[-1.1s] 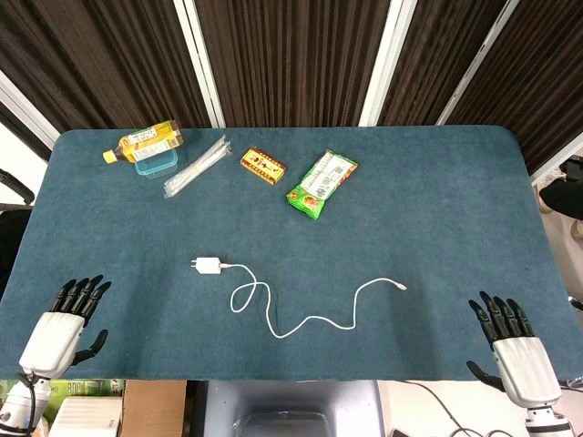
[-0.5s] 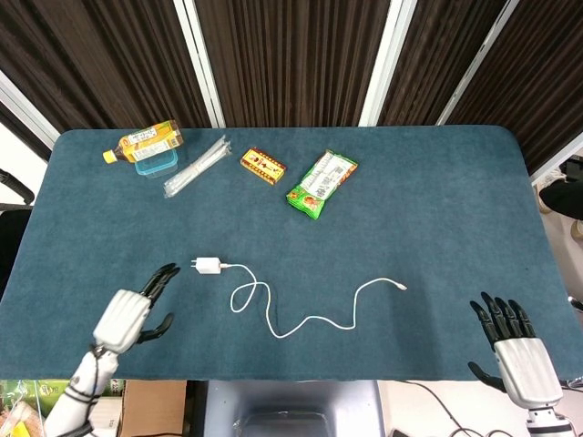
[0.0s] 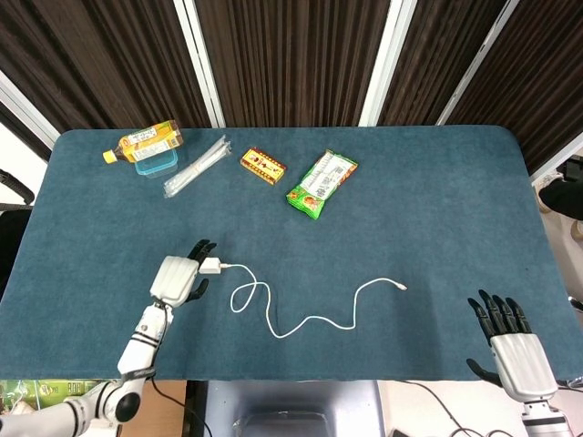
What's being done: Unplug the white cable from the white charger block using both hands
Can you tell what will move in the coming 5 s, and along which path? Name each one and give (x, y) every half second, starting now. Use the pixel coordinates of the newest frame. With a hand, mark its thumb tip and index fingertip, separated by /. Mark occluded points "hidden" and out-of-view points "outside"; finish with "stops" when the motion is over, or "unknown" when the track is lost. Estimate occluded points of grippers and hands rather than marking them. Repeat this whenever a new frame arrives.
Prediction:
white charger block: (208, 265) (208, 265) (210, 265) (220, 278) (227, 292) (231, 297) (233, 300) stops
left robot hand: (207, 280)/(216, 245) (210, 274)/(216, 252) (215, 273)/(217, 253) (223, 285)/(226, 265) (230, 300)/(233, 279) (234, 305)/(237, 284) (236, 308)/(240, 287) stops
right robot hand: (467, 360)/(468, 299) (468, 358)/(471, 298) (460, 359)/(460, 299) (376, 339)/(369, 288) (290, 315)/(285, 281) (259, 306)/(258, 282) (252, 306)/(253, 288) (249, 306)/(251, 292) stops

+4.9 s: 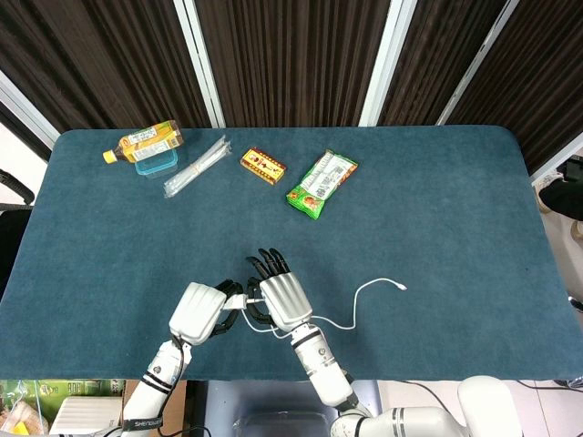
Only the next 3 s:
white charger block: (233, 301) (234, 301) (224, 289) (218, 289) stops
left robot hand: (237, 310)/(241, 289) (236, 309)/(240, 289) (226, 296)/(230, 276) (221, 297)/(223, 277) (222, 294)/(227, 272) (204, 292)/(216, 258) (150, 296)/(159, 254)
right robot hand: (249, 304)/(251, 293) (255, 301)/(257, 290) (280, 295)/(281, 285) (304, 289)/(306, 280) (308, 290)/(307, 273) (335, 301)/(325, 252) (413, 326)/(404, 269)

